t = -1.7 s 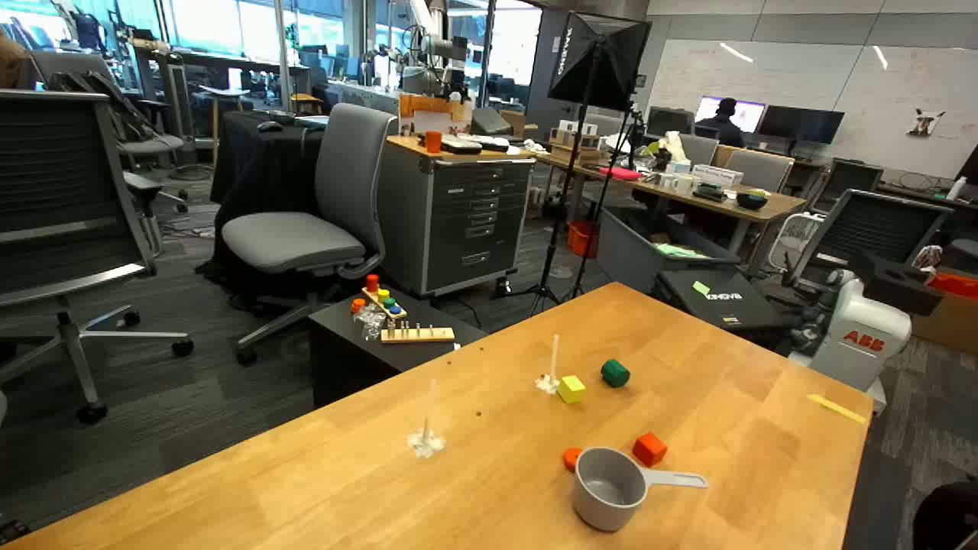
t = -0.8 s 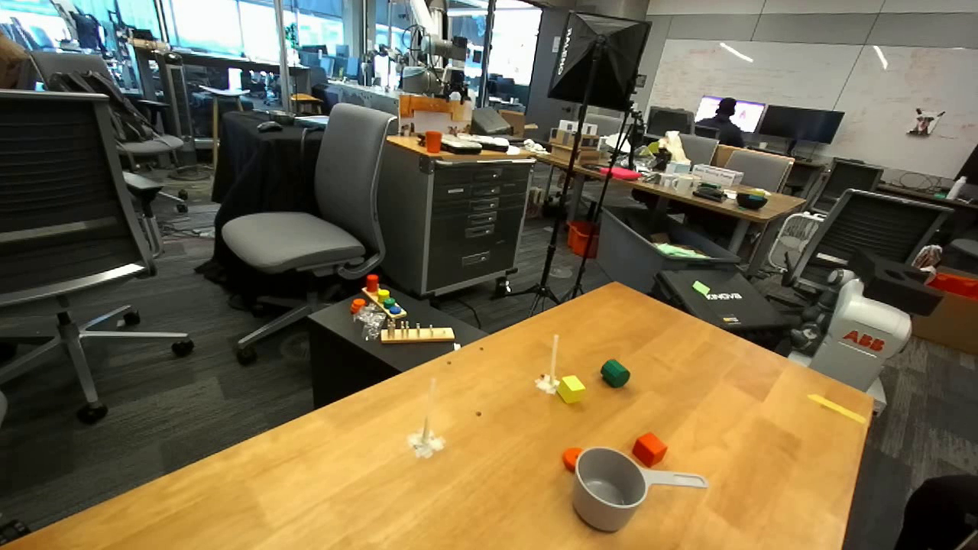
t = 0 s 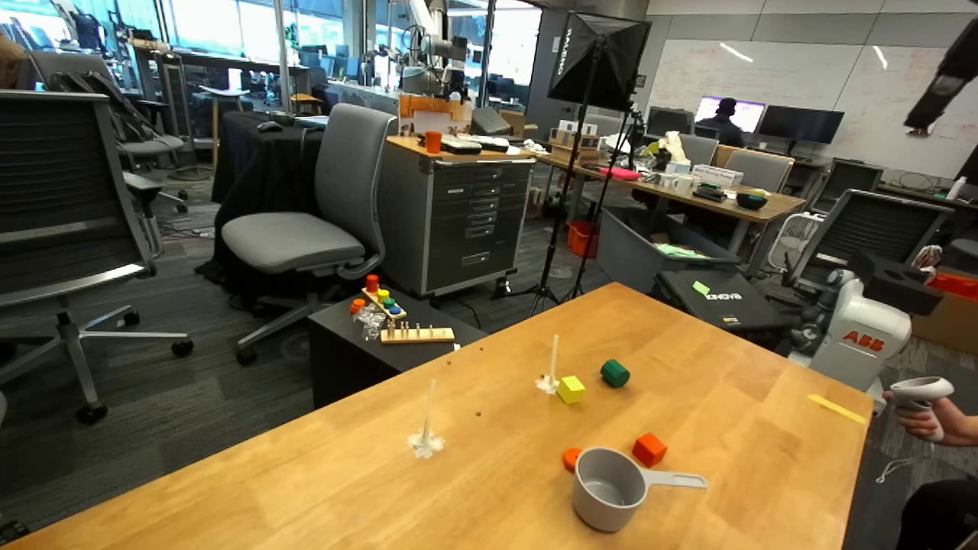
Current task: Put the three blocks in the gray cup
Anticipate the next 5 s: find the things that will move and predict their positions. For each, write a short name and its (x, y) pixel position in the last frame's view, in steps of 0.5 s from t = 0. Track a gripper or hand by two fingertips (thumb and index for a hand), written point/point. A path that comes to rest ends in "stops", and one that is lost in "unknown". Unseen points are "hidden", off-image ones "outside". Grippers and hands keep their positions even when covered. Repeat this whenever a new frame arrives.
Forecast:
human hand: (921, 396)/(885, 396) outside outside (944, 442)/(906, 438) (935, 461)/(900, 460) outside outside outside outside (957, 493)/(922, 495) (951, 497)/(919, 500)
gripper: (909, 129)/(913, 124) (770, 196)/(757, 205) (759, 201)/(742, 209) (696, 238)/(668, 249) (640, 278)/(607, 293) (631, 283)/(595, 299) (637, 310)/(604, 330) (616, 330)/(582, 350) (610, 334)/(572, 352) (596, 350)/(558, 370) (587, 362)/(549, 385)

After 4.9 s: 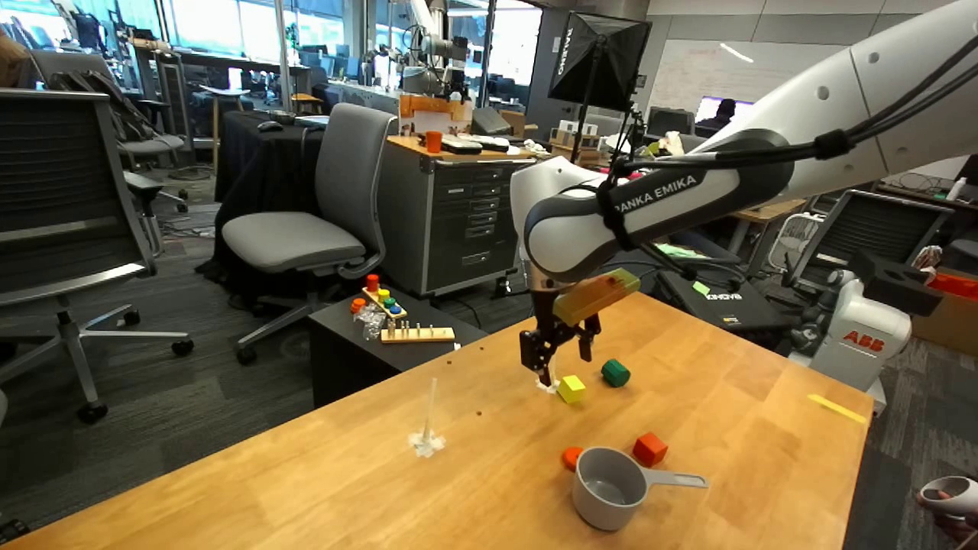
yellow cube block: (570, 390) (571, 389) (572, 389) (573, 389) (573, 390) (573, 390) (573, 390) (574, 390) (575, 390) (572, 386) (563, 368)
human hand: (952, 497)/(918, 500) (947, 497)/(919, 502) (941, 497)/(919, 505) (938, 494)/(911, 502) (947, 484)/(898, 486) (950, 488)/(910, 493) (935, 500)/(901, 503) (919, 506)/(886, 507) (913, 505)/(880, 506) (931, 496)/(897, 496) (965, 478)/(947, 475)
gripper: (586, 361)/(549, 384) (596, 363)/(560, 387) (605, 368)/(568, 392) (606, 383)/(578, 400) (591, 385)/(571, 395) (595, 366)/(561, 381) (607, 366)/(575, 384) (602, 383)/(571, 403) (597, 393)/(575, 408) (587, 394)/(577, 402) (579, 381)/(569, 389)

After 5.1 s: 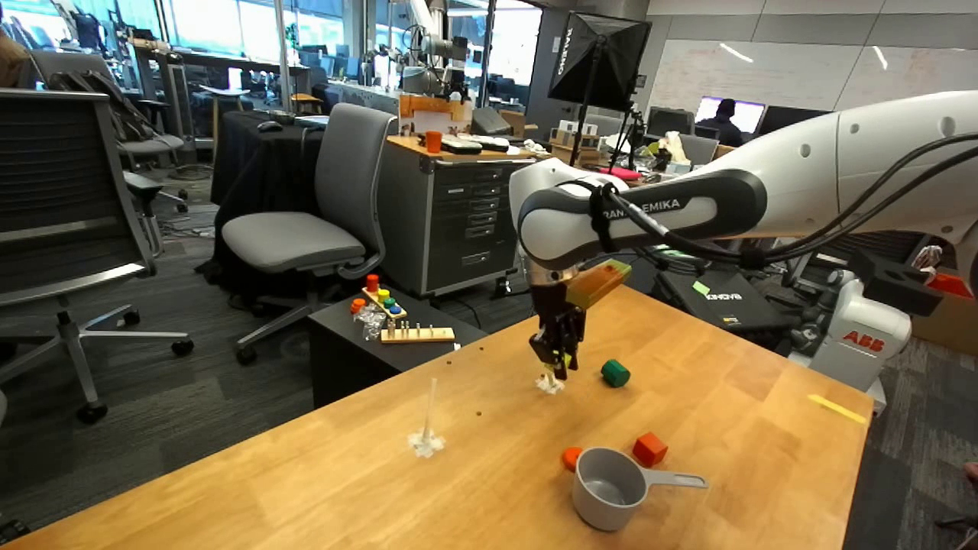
yellow cube block: (559, 361) (538, 323) (526, 302) (530, 283) (553, 254) (604, 256) (650, 298) (679, 352) (702, 400) (683, 410) (664, 420)
gripper: (574, 371)/(565, 379) (553, 332)/(545, 341) (540, 306)/(533, 316) (546, 289)/(542, 299) (564, 254)/(561, 262) (606, 255)/(608, 262) (704, 302)/(716, 309) (721, 368)/(736, 380) (709, 398)/(724, 414) (680, 414)/(696, 433) (667, 418)/(682, 438)

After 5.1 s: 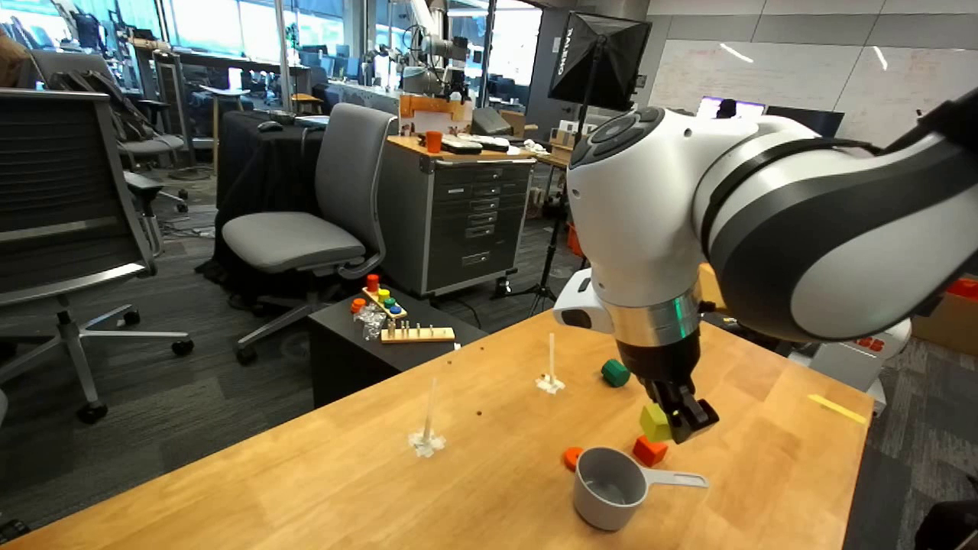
yellow cube block: (659, 423) (650, 414) (634, 393) (621, 352) (609, 343) (596, 341) (601, 364) (626, 399) (636, 428) (615, 480) (608, 498)
gripper: (665, 416)/(680, 436) (657, 407)/(670, 426) (644, 391)/(654, 410) (631, 352)/(636, 367) (616, 314)/(617, 326) (600, 316)/(599, 328) (614, 366)/(615, 382) (640, 401)/(644, 418) (650, 428)/(656, 447) (648, 412)/(662, 463) (620, 316)/(614, 353)

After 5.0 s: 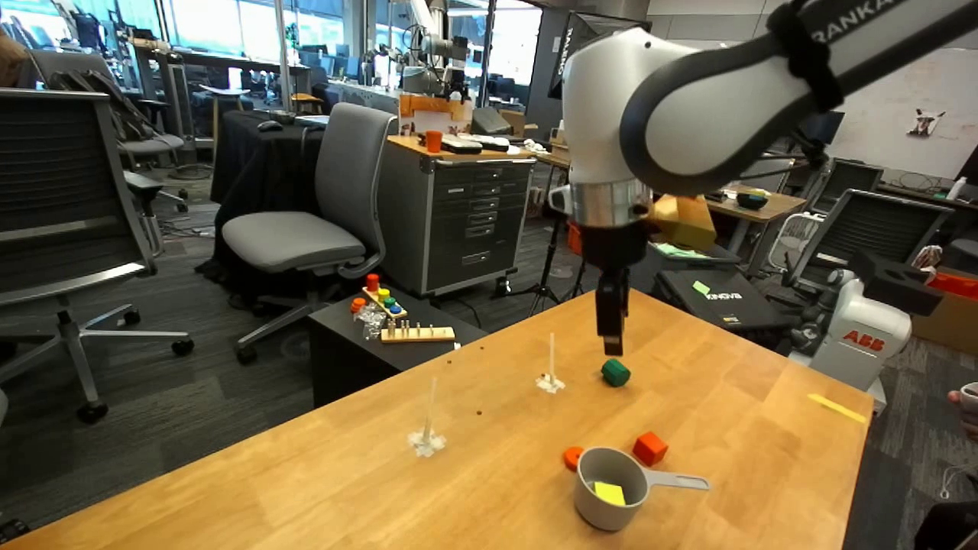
human hand: (975, 394)/(949, 396) (963, 416)/(932, 428) (964, 422)/(937, 432) (968, 410)/(944, 418) (972, 399)/(952, 404) (974, 393)/(953, 396) (966, 406)/(929, 409) (944, 403)/(905, 402) (926, 413)/(888, 413) (941, 406)/(903, 407) (955, 399)/(917, 400)
gripper: (620, 316)/(614, 353) (607, 261)/(582, 280) (595, 294)/(556, 304) (592, 295)/(553, 304) (596, 303)/(557, 311) (638, 337)/(599, 345) (649, 370)/(614, 381) (643, 373)/(613, 387) (638, 372)/(608, 386) (627, 380)/(603, 392) (614, 378)/(601, 385)

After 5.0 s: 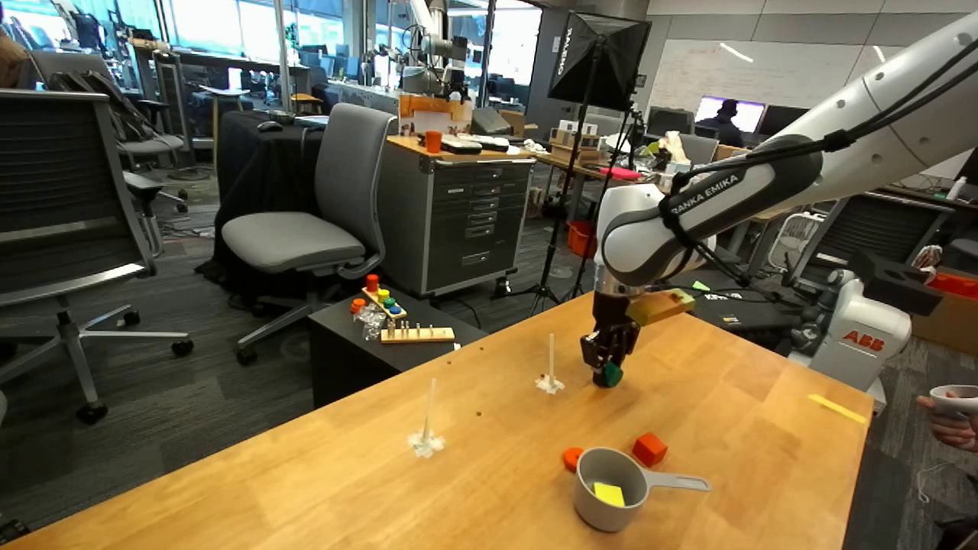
yellow cube block: (608, 498) (608, 499) (608, 499) (608, 502) (607, 506) (612, 507) (614, 518) stops
green cylinder block: (608, 374) (611, 402) (615, 430) (620, 445) (627, 450) (636, 468) (619, 490) (594, 497) stops
gray measuring cup: (617, 489) (617, 490) (617, 490) (617, 492) (615, 496) (619, 499) (619, 509) stops
human hand: (955, 399)/(917, 400) outside outside outside outside outside outside outside (973, 383)/(949, 383) (975, 411)/(956, 413) (973, 431)/(947, 432)
gripper: (614, 378)/(601, 385) (613, 390)/(601, 397) (616, 434)/(605, 448) (614, 438)/(605, 455) (616, 428)/(609, 447) (632, 463)/(627, 486) (635, 467)/(629, 514) (634, 445)/(623, 500) (643, 386)/(622, 422) (655, 383)/(616, 400) (659, 419)/(615, 432)

